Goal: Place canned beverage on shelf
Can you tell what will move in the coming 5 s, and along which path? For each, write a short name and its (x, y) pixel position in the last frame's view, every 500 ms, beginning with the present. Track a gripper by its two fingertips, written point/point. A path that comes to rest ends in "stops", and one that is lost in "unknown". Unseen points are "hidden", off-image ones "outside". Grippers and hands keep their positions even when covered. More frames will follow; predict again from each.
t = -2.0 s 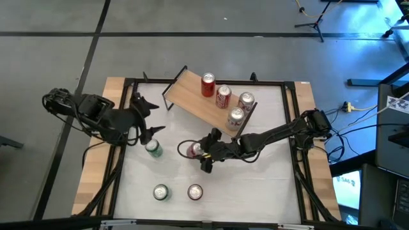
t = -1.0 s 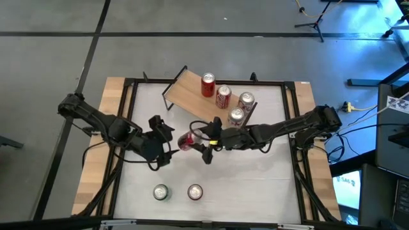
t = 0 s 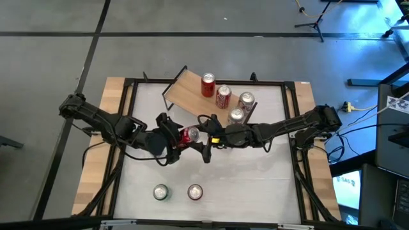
red soda can: (187, 136) (188, 136) (188, 136) (188, 137) (189, 137) (189, 137) (189, 137) (199, 134) (216, 124) (218, 114) (215, 111)
robot's left gripper: (184, 127)/(190, 145) (185, 129)/(189, 143) (185, 129)/(189, 144) (188, 131)/(191, 148) (190, 132)/(193, 146) (190, 132)/(193, 146) (190, 132)/(193, 146) (202, 128)/(204, 143) (218, 115)/(220, 129) (222, 110)/(222, 123) (221, 104)/(221, 117)
robot's right gripper: (186, 141)/(190, 128) (185, 141)/(190, 128) (185, 141)/(190, 128) (185, 145)/(188, 131) (185, 145)/(187, 131) (185, 146)/(188, 131) (185, 149)/(188, 130) (211, 145)/(211, 126) (241, 135)/(244, 117) (260, 129)/(260, 113) (259, 130)/(260, 114)

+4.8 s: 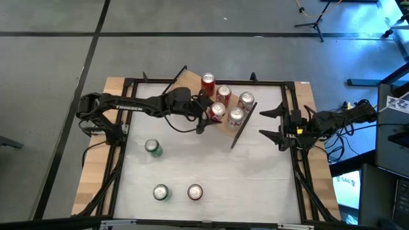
robot's left gripper: (222, 106)/(221, 119) (218, 103)/(218, 116) (219, 104)/(219, 117) (220, 104)/(221, 116) (220, 102)/(221, 115) (220, 102)/(221, 115) (220, 101)/(221, 116) (220, 101)/(221, 116) (220, 101)/(220, 116) (220, 101)/(220, 116) (216, 100)/(216, 116)

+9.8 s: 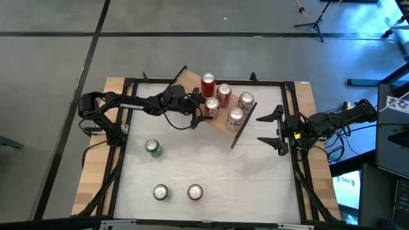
robot's left gripper: (214, 104)/(213, 117) (214, 104)/(214, 119) (213, 101)/(214, 116) (208, 103)/(209, 118) (200, 112)/(199, 127) (201, 110)/(203, 127) (209, 98)/(215, 113) (209, 97)/(217, 111) (212, 101)/(220, 114) (216, 106)/(220, 117) (218, 105)/(218, 117)

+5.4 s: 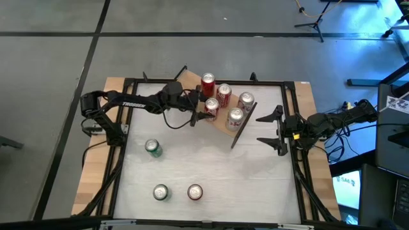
robot's left gripper: (216, 103)/(215, 115) (216, 102)/(215, 115) (216, 100)/(215, 113) (216, 100)/(215, 113) (216, 100)/(215, 114) (216, 100)/(215, 115) (215, 100)/(214, 115) (208, 97)/(207, 113) (200, 100)/(199, 113) (193, 126)/(193, 129) (166, 131)/(173, 129)

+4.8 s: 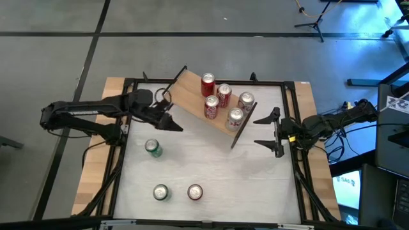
green soda can: (154, 148) (154, 148) (154, 148) (154, 148) (154, 148) (156, 148) (163, 148) (171, 148) (188, 142) (176, 141) (163, 146)
robot's left gripper: (178, 130)/(183, 130) (153, 135)/(163, 132) (136, 148)/(151, 145) (143, 146)/(158, 145) (144, 147)/(160, 149) (146, 146)/(162, 149) (150, 145)/(162, 147) (167, 143)/(176, 149) (186, 135)/(189, 146) (177, 134)/(176, 146) (162, 140)/(159, 151)
robot's right gripper: (254, 140)/(253, 123) (254, 140)/(253, 123) (254, 141)/(253, 124) (253, 141)/(253, 124) (253, 141)/(253, 124) (253, 141)/(253, 124) (253, 142)/(253, 124) (253, 142)/(253, 124) (248, 146)/(248, 129) (243, 156)/(240, 139) (239, 157)/(237, 139)

